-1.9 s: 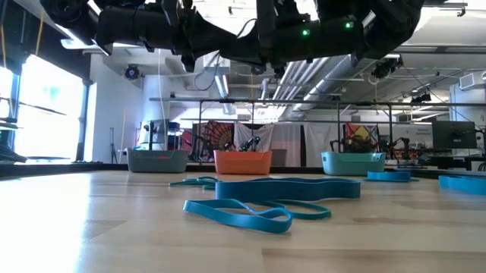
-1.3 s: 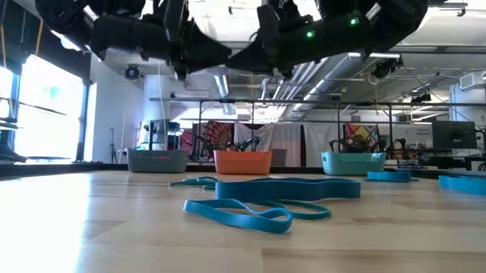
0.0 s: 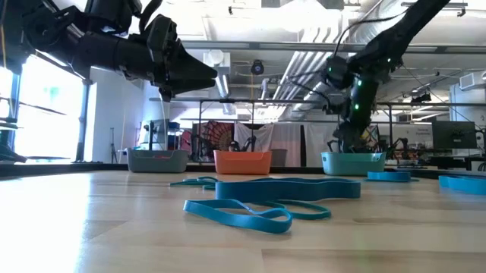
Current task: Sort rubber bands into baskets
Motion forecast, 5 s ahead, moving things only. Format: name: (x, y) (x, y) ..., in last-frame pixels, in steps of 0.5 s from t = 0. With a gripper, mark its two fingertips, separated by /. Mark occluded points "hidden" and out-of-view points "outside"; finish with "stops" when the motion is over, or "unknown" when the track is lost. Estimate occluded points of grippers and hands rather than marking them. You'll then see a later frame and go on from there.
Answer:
robot's right gripper: (348, 146)/(348, 146) (351, 155)/(354, 152) (359, 153)/(365, 148) (351, 143)/(361, 142) (350, 153)/(360, 153) (357, 146)/(368, 150) (364, 142)/(367, 143) (355, 151)/(355, 151) (351, 158)/(351, 158) (354, 157)/(354, 157) (352, 161)/(352, 161)

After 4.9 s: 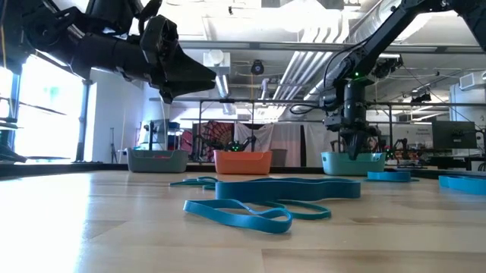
robot's left gripper: (216, 85)/(217, 78) (216, 86)/(217, 78) (214, 93)/(215, 86) (214, 93)/(214, 86) (214, 93)/(214, 86) (213, 95)/(213, 89) (213, 95)/(213, 89) (213, 96)/(213, 90) stops
robot's right gripper: (353, 161)/(353, 161) (339, 121)/(339, 121) (331, 94)/(331, 94) (379, 147)/(379, 147) (383, 163)/(393, 163) (377, 179)/(397, 177) (376, 180)/(393, 178) (375, 171)/(394, 168) (373, 172)/(393, 169) (376, 178)/(396, 175) (377, 180)/(383, 179)

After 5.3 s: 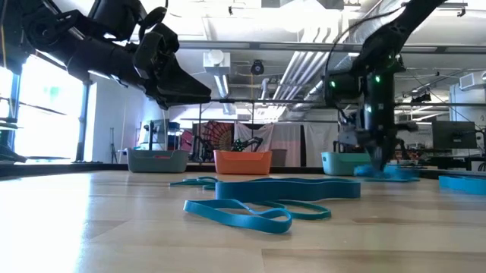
wide blue rubber band: (386, 172) (363, 141) (360, 143) (357, 152) (356, 149) (352, 148) (350, 152) hidden hidden hidden hidden
robot's right gripper: (379, 173)/(380, 173) (359, 131)/(359, 131) (359, 136)/(359, 136) (351, 151)/(351, 151) (350, 147)/(350, 147) (345, 145)/(345, 145) (344, 152)/(344, 152) (342, 161)/(342, 158) (335, 164)/(335, 163) (344, 137)/(347, 136) (375, 134)/(375, 134)

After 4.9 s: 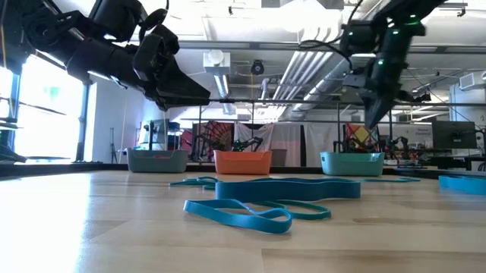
wide blue rubber band: (465, 184) (465, 184) (465, 184) (465, 184) (465, 184) (464, 184) (465, 184) (465, 184) (465, 184) (464, 182) (435, 169)
robot's left gripper: (210, 102)/(210, 97) (210, 102)/(210, 97) (210, 102)/(210, 98) (209, 106)/(209, 102) (208, 108)/(207, 104) (207, 110)/(206, 106) stops
robot's right gripper: (367, 130)/(368, 130) (409, 153)/(409, 153) (457, 139)/(447, 141) (483, 167)/(460, 163) (479, 180)/(451, 173) (475, 196)/(466, 194) (420, 163)/(420, 163) (454, 151)/(455, 151) outside outside (412, 162)/(412, 162)

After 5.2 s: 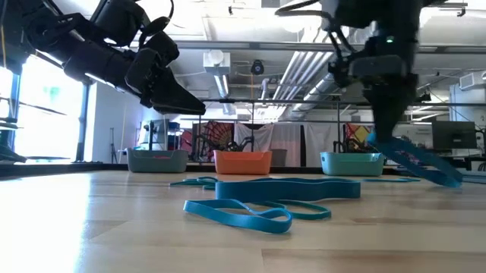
wide blue rubber band: (415, 161) (396, 159) (373, 154) (367, 152) (348, 140) (337, 136) (330, 137) hidden hidden hidden hidden
robot's right gripper: (381, 144)/(381, 144) (355, 144)/(355, 144) (351, 138)/(351, 138) (352, 136)/(352, 136) (331, 122)/(331, 122) (319, 116)/(319, 116) (313, 121)/(313, 121) (335, 131)/(335, 131) (341, 138)/(349, 135) (338, 149)/(344, 147) (315, 129)/(315, 129)

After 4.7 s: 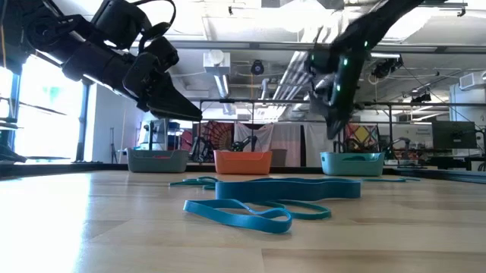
wide blue rubber band: (288, 190) (288, 190) (288, 190) (288, 190) (300, 183) (314, 172) (325, 154) (338, 149) (352, 137) (357, 137) (358, 144)
robot's right gripper: (331, 141)/(331, 141) (313, 135)/(313, 135) (335, 152)/(334, 153) (312, 183)/(309, 183) (321, 197)/(320, 197) (334, 157)/(334, 157) (320, 119)/(320, 119) (346, 126)/(346, 126) (361, 103)/(361, 103) (344, 118)/(344, 118) (356, 137)/(357, 136)

